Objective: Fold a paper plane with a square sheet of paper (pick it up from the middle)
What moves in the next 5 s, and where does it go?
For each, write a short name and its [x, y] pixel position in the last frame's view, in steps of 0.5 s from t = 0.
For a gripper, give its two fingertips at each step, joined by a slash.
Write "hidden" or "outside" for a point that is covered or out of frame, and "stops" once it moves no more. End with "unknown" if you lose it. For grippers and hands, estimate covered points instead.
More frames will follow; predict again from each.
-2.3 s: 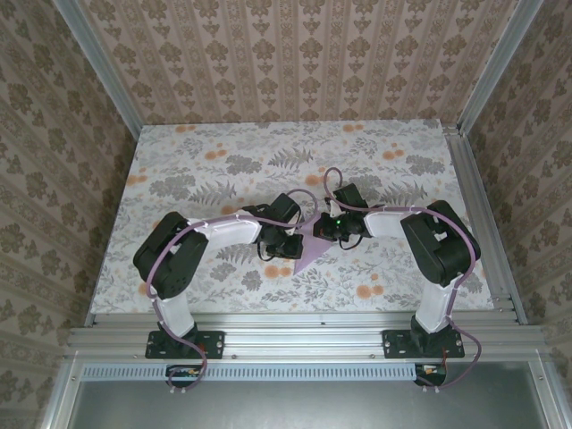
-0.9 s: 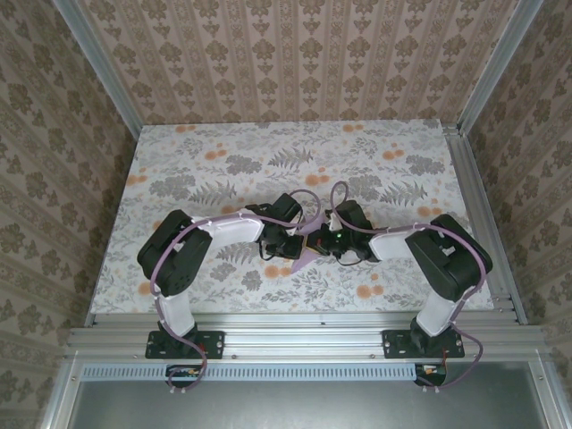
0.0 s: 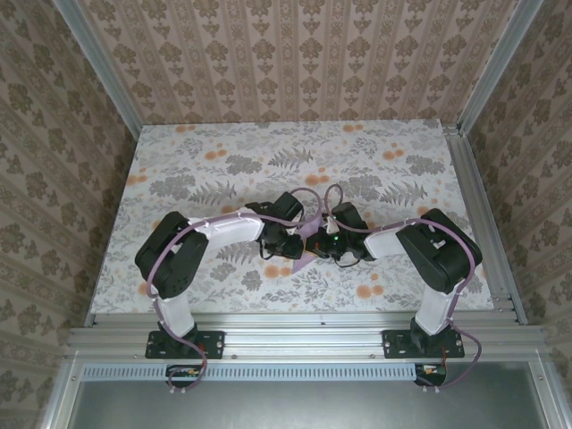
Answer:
robot's left gripper: [290, 254]/[297, 255] [298, 257]/[300, 257] [299, 264]/[301, 264] [299, 267]/[300, 267] [297, 274]/[298, 274] [296, 276]/[297, 276] [304, 260]/[305, 260] [302, 262]/[303, 262] [301, 260]/[301, 260] [298, 257]/[298, 257] [297, 256]/[297, 256]
robot's right gripper: [304, 249]/[305, 249] [304, 249]/[304, 250] [304, 249]/[304, 250] [305, 249]/[305, 249] [305, 249]/[306, 250] [306, 248]/[307, 249] [307, 248]/[308, 249] [308, 247]/[309, 248] [313, 236]/[314, 236] [316, 225]/[317, 225] [324, 215]/[324, 215]

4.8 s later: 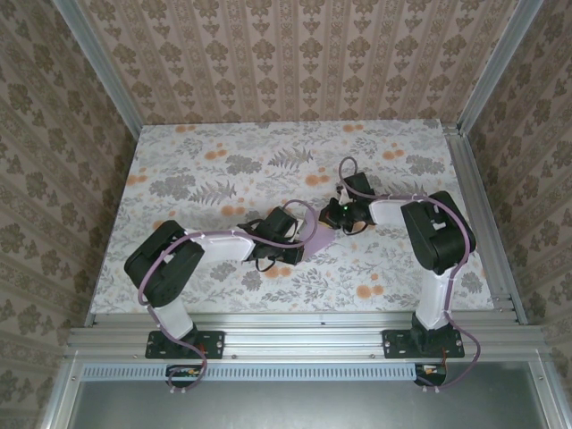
purple folded paper: [316, 232] [316, 232] [314, 232] [311, 236] [310, 238] [309, 237] [308, 236] [306, 234] [301, 216] [294, 201] [291, 195]
robot's left gripper: [297, 256]/[297, 256] [297, 256]/[297, 256] [297, 256]/[298, 256] [292, 259]/[297, 260] [284, 251]/[290, 252] [285, 251]/[290, 252] [285, 252]/[291, 252] [279, 242]/[288, 243] [263, 230]/[275, 228] [266, 234]/[276, 226] [278, 219]/[282, 213]
robot's right gripper: [320, 220]/[321, 221] [325, 212]/[326, 213] [336, 205]/[338, 206] [320, 223]/[326, 227] [312, 230]/[319, 235] [304, 231]/[312, 236] [296, 233]/[302, 237] [298, 238]/[299, 239] [293, 219]/[294, 220] [291, 203]/[291, 203] [288, 195]/[288, 196]

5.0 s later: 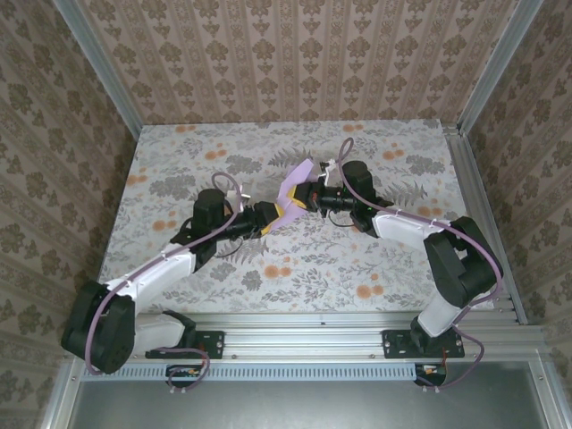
purple folded paper: [291, 195] [291, 195] [278, 192] hidden [283, 226] [288, 231] [292, 236] stops
robot's left gripper: [278, 220]/[282, 213] [281, 214]/[283, 213] [275, 215]/[275, 215] [238, 209]/[239, 209] [260, 229]/[260, 229] [287, 249]/[293, 260] [285, 247]/[300, 260] [253, 243]/[271, 245] [251, 243]/[268, 244] [253, 244]/[269, 244] [258, 248]/[273, 245]
robot's right gripper: [288, 195]/[288, 196] [288, 194]/[288, 195] [294, 193]/[297, 199] [323, 200]/[331, 207] [343, 199]/[351, 207] [345, 203]/[352, 211] [335, 220]/[342, 226] [300, 245]/[309, 249] [287, 248]/[291, 249] [300, 256]/[301, 256] [301, 255]/[302, 255]

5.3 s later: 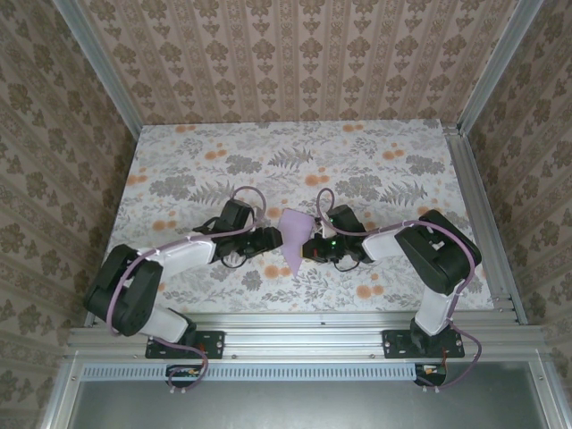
robot's left gripper: [266, 247]/[280, 242] [273, 244]/[283, 239] [280, 236]/[284, 233] [281, 239]/[281, 239] [281, 241]/[281, 241] [278, 241]/[279, 241] [279, 240]/[280, 240] [279, 239]/[283, 239] [279, 238]/[287, 237] [284, 238]/[288, 238] [291, 238]/[293, 238]
robot's right gripper: [301, 255]/[302, 255] [301, 255]/[302, 255] [301, 255]/[302, 255] [302, 255]/[303, 255] [305, 252]/[305, 252] [306, 249]/[306, 249] [307, 244]/[307, 244] [302, 251]/[303, 251] stops

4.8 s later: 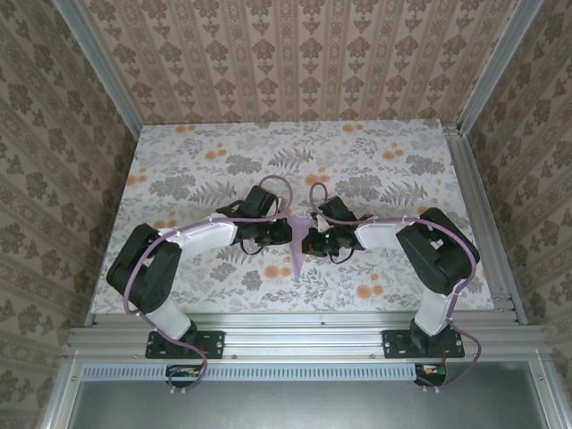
purple folded paper: [299, 240] [301, 240] [304, 240] [311, 240] [312, 240] [314, 239] [317, 239] [318, 239] [318, 239] [318, 235] [318, 232]
robot's left gripper: [288, 238]/[290, 237] [293, 238]/[295, 238] [296, 238]/[298, 238] [296, 239]/[298, 239] [297, 237]/[299, 237] [304, 235]/[307, 235] [313, 239]/[315, 239] [316, 240]/[318, 239] [317, 240]/[320, 239] [316, 240]/[322, 240] [313, 236]/[322, 235]
robot's right gripper: [302, 251]/[303, 251] [302, 251]/[302, 251] [302, 247]/[302, 247] [311, 251]/[312, 251] [319, 254]/[320, 254] [319, 254]/[320, 254] [319, 253]/[319, 253] [318, 253]/[319, 253] [318, 253]/[319, 253] [324, 245]/[326, 246] [322, 241]/[326, 243]

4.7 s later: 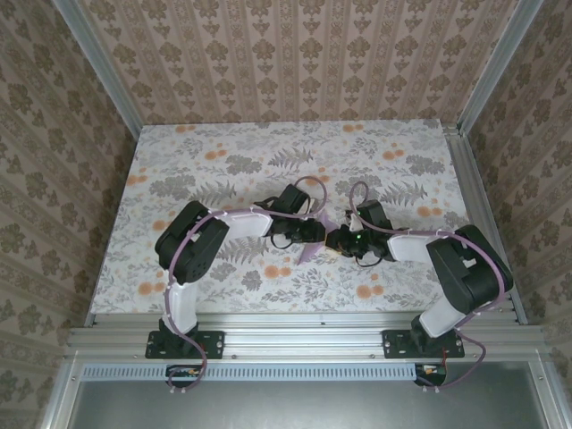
robot's left gripper: [315, 239]/[323, 239] [314, 237]/[323, 236] [317, 240]/[321, 240] [318, 241]/[320, 241] [316, 240]/[321, 240] [310, 249]/[317, 251] [306, 256]/[311, 258] [307, 260]/[311, 261] [308, 261]/[312, 262] [309, 262]/[311, 263] [305, 264]/[308, 265]
robot's right gripper: [323, 244]/[327, 246] [325, 239]/[328, 241] [334, 229]/[335, 230] [323, 235]/[323, 235] [323, 239]/[324, 240] stops

